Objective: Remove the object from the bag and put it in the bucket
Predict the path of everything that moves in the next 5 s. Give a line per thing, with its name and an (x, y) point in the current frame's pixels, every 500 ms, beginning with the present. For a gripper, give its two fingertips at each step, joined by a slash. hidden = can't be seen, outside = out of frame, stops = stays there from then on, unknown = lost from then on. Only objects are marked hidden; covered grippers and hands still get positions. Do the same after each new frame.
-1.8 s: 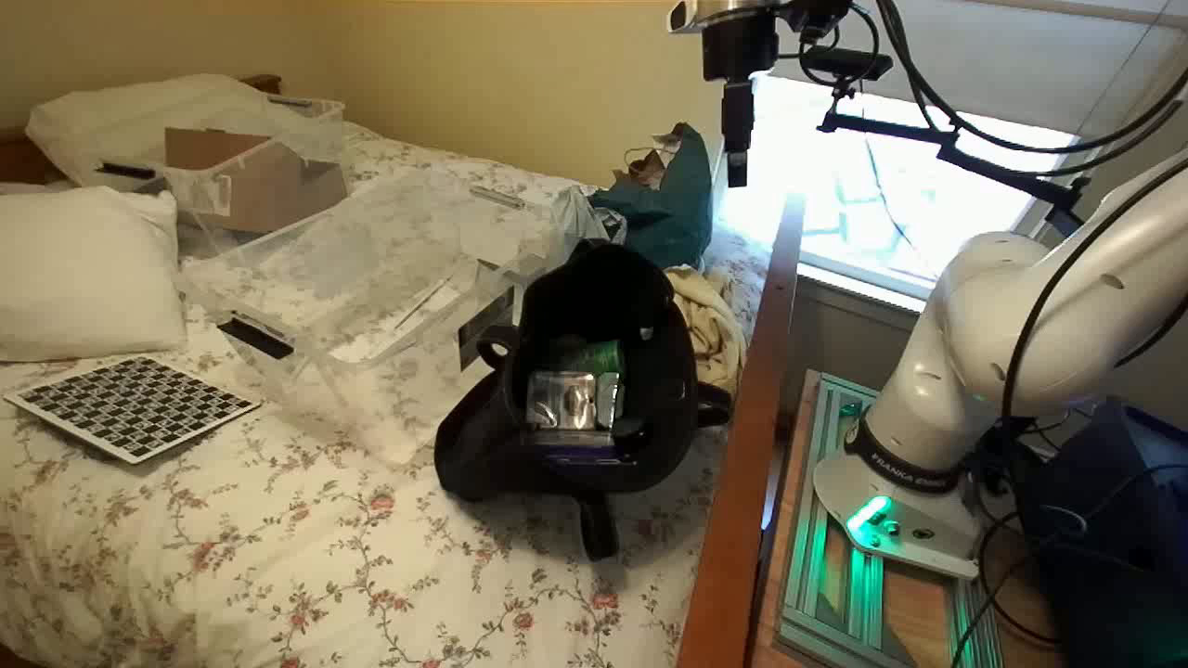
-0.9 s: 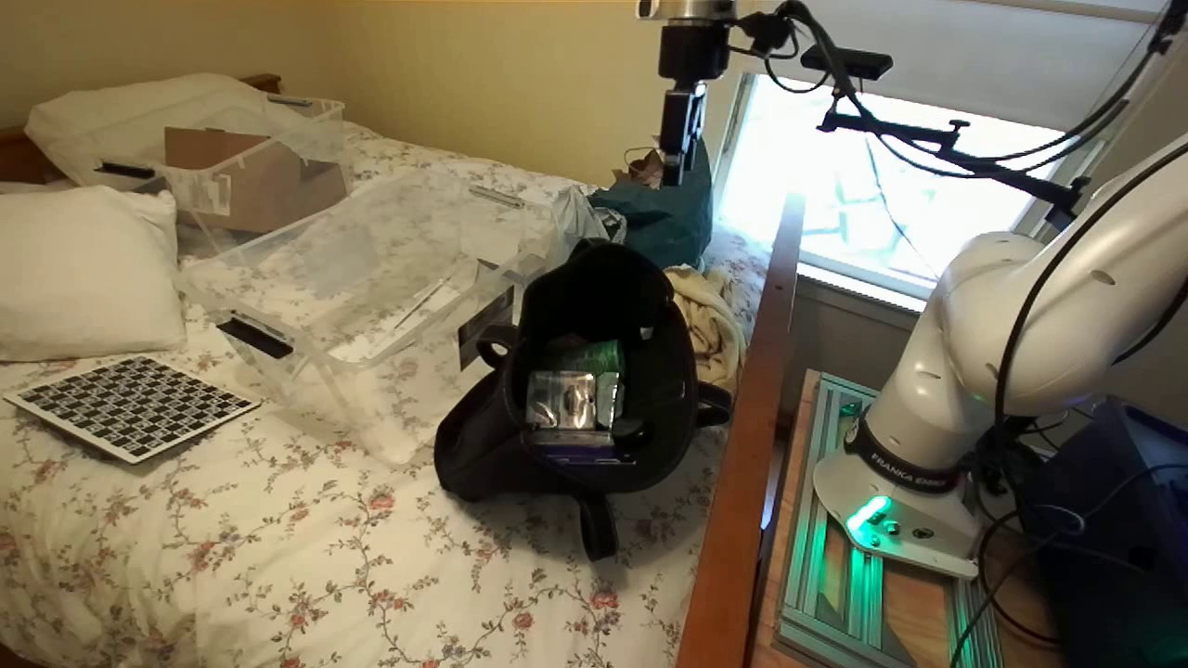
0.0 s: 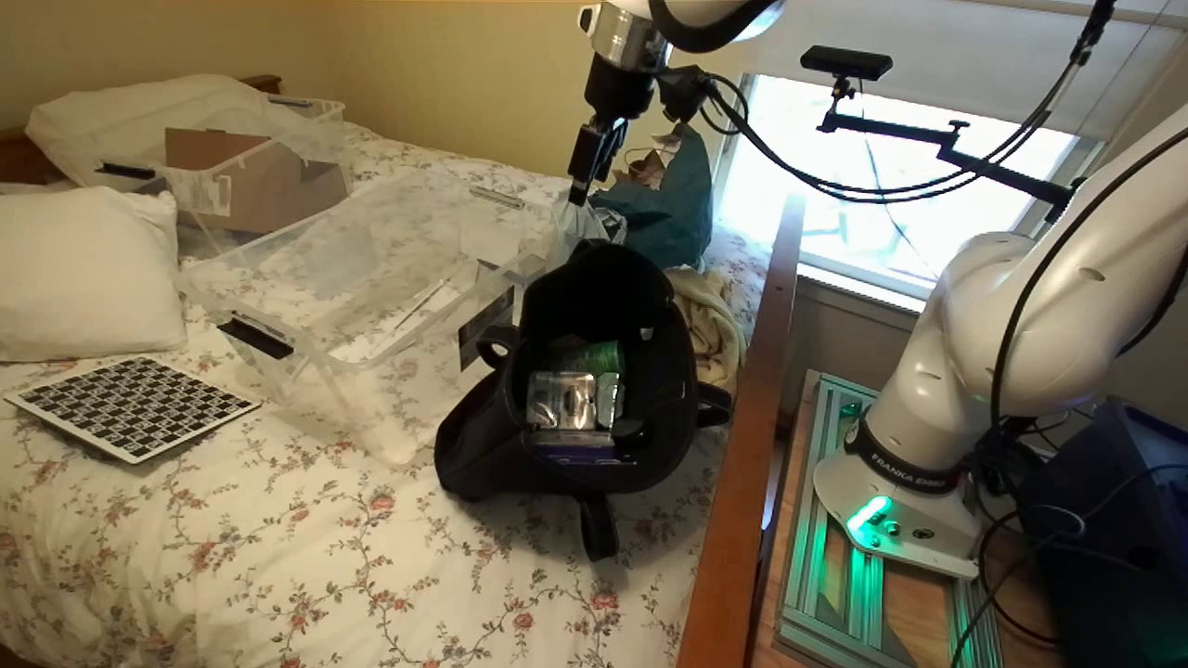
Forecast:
gripper: (598, 178)/(577, 200) (599, 226)/(585, 248) (615, 253)/(601, 273) (614, 261)/(601, 280) (605, 313)/(598, 331) (598, 329)/(589, 353) (592, 333)/(585, 361) (576, 321)/(561, 348) (568, 313)/(549, 340) stops

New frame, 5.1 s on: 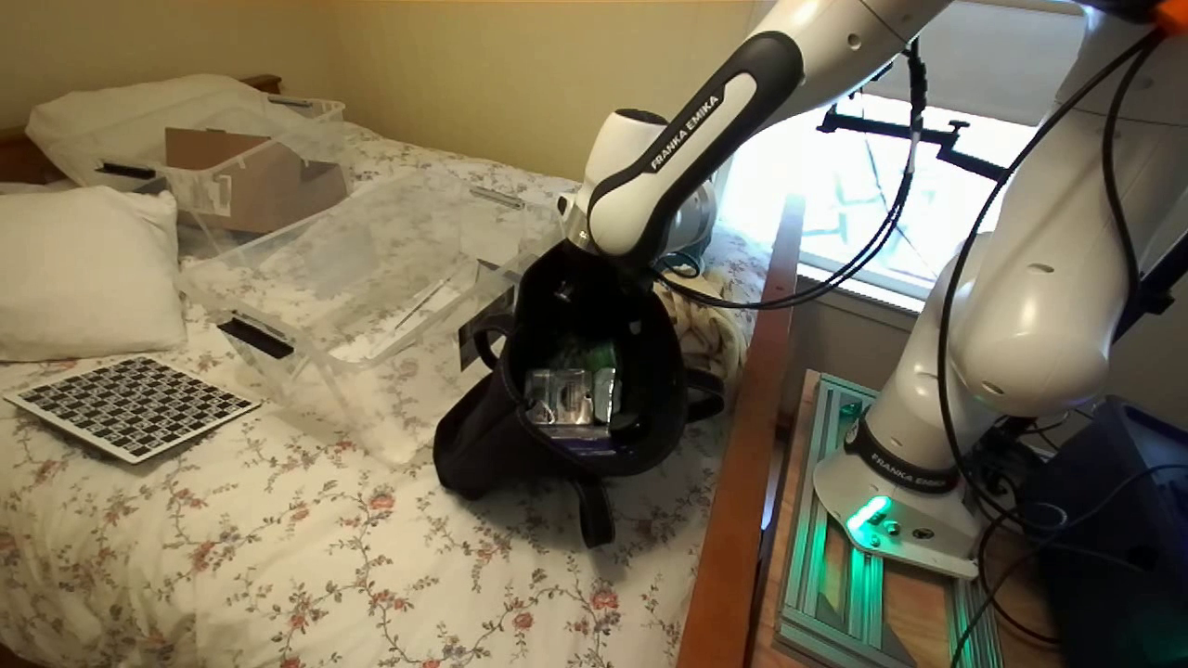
gripper: (568, 313)/(549, 340) (568, 313)/(549, 340) (568, 313)/(549, 340) (568, 313)/(549, 340) (568, 313)/(549, 340) (568, 313)/(549, 340) (568, 313)/(549, 340) (568, 313)/(549, 340) (552, 338)/(532, 368) (566, 368)/(540, 402) (585, 369)/(556, 403)

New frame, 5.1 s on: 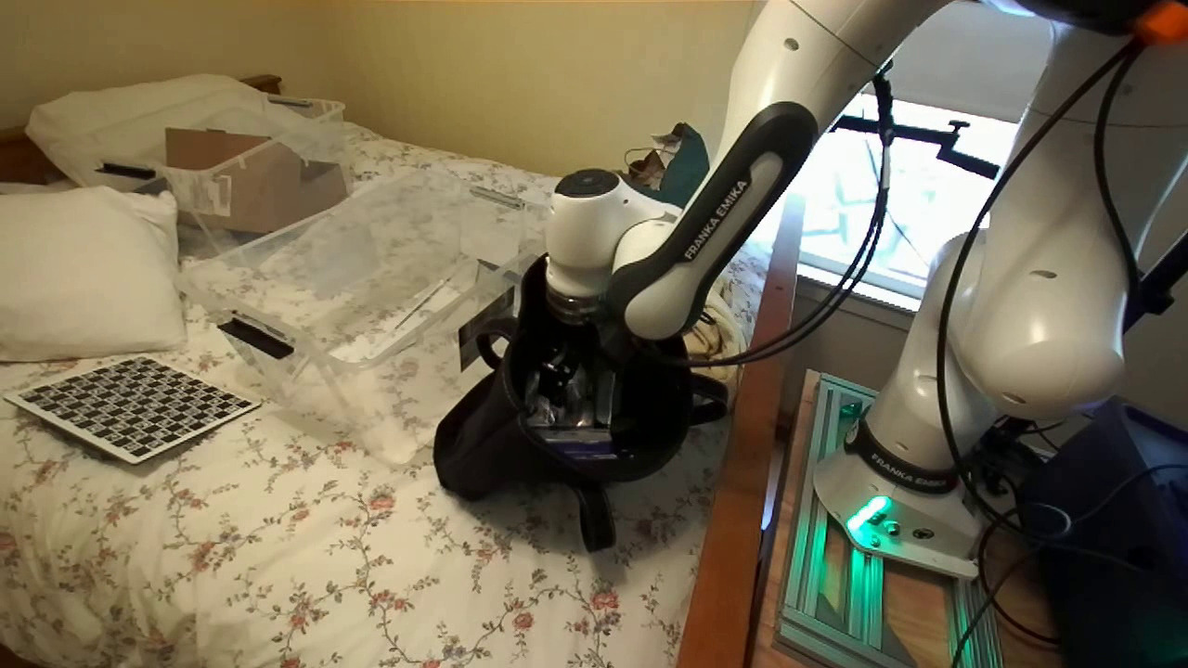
gripper: (585, 368)/(557, 402) (586, 361)/(560, 394) (584, 355)/(563, 388) (574, 374)/(563, 394) (562, 379)/(560, 384) (551, 376)/(550, 379) (546, 380)/(544, 383) (556, 373)/(554, 376) (568, 348)/(565, 351) (577, 332)/(567, 345) (586, 322)/(567, 352)

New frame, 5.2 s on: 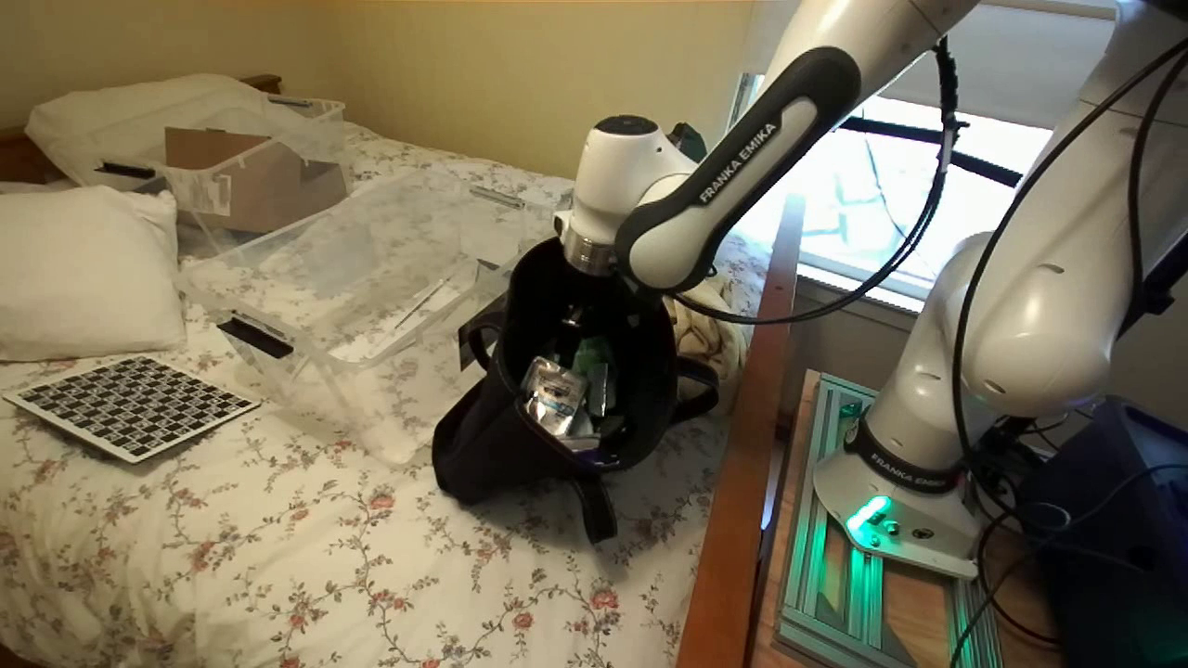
gripper: (583, 330)/(566, 364) (574, 354)/(568, 384) (578, 345)/(575, 371) (561, 359)/(554, 385) (557, 368)/(546, 394) (547, 381)/(538, 404) (539, 389)/(536, 399) (533, 388)/(532, 394) (540, 383)/(539, 387) (545, 373)/(544, 377) (545, 355)/(544, 358)

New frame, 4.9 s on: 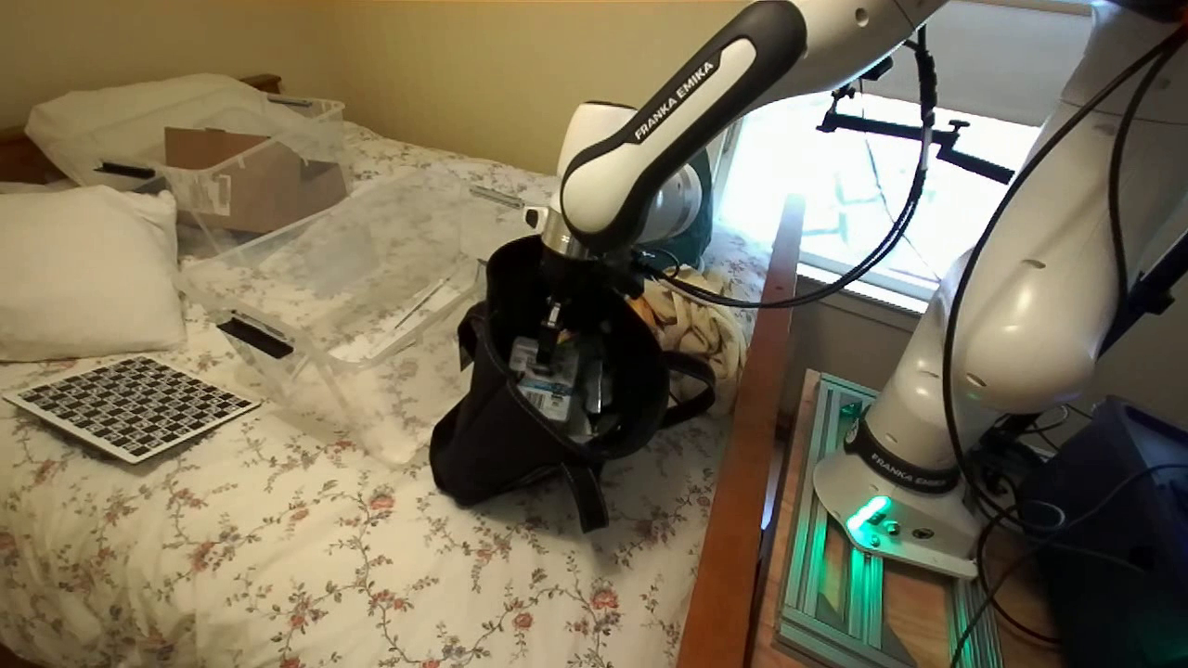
shiny blister pack with blue label: (544, 379) (540, 367) (542, 350) (557, 335) (564, 327) (561, 301) (558, 275) (553, 245) (541, 205) (515, 183) (474, 199)
gripper: (545, 357)/(544, 360) (546, 345)/(544, 348) (546, 326)/(544, 330) (568, 310)/(564, 313) (574, 307)/(570, 311) (565, 294)/(561, 298) (565, 266)/(561, 269) (569, 224)/(565, 227) (560, 179)/(556, 181) (528, 164)/(524, 167) (484, 177)/(480, 180)

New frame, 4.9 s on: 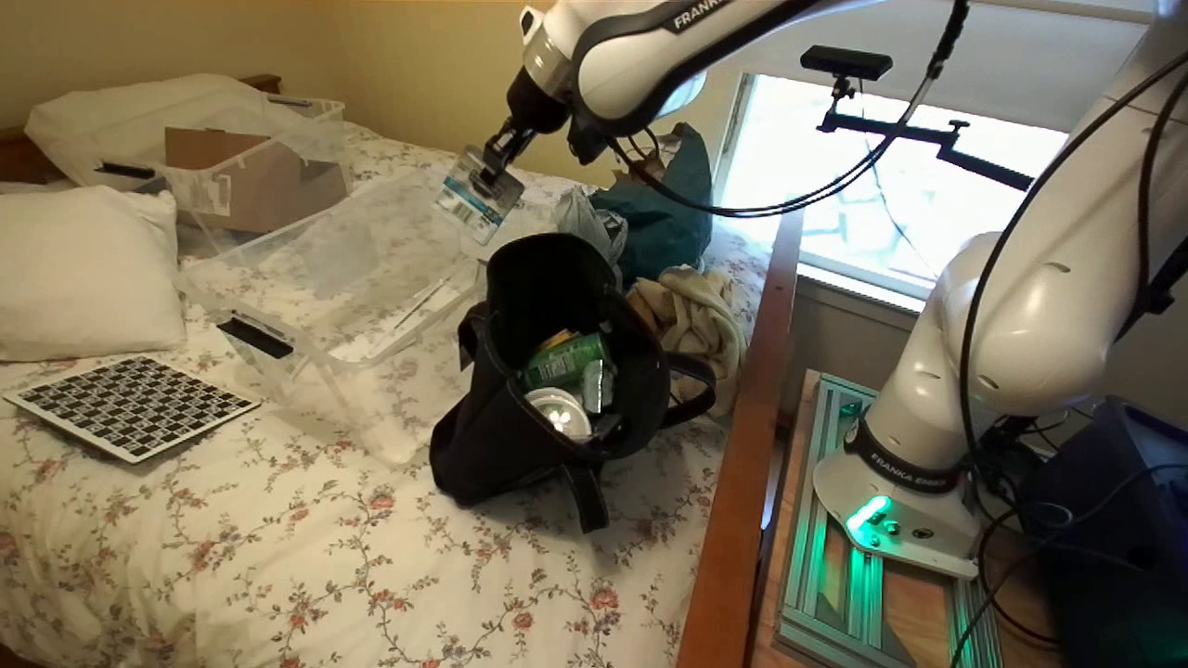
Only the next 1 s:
shiny blister pack with blue label: (479, 195) (444, 224) (456, 310)
gripper: (490, 176)/(487, 179) (453, 180)/(447, 185) (449, 161)/(428, 179)

